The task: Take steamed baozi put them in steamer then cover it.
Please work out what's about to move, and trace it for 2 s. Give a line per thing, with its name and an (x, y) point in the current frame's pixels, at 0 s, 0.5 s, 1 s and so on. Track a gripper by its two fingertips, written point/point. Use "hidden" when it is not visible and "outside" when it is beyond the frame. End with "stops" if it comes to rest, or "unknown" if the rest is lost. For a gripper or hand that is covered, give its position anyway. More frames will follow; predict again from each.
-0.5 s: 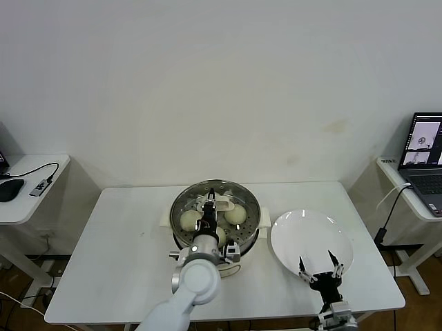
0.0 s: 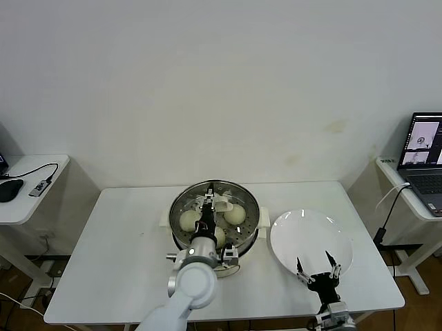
robot's left gripper: (213, 183)/(214, 193) (196, 187)/(204, 207) (155, 218)/(181, 235) (125, 266)/(157, 268) (116, 283)/(147, 281)
robot's right gripper: (323, 250)/(296, 256) (326, 252)/(298, 258) (325, 249)/(297, 254) (321, 266)/(293, 272) (316, 274)/(288, 281)

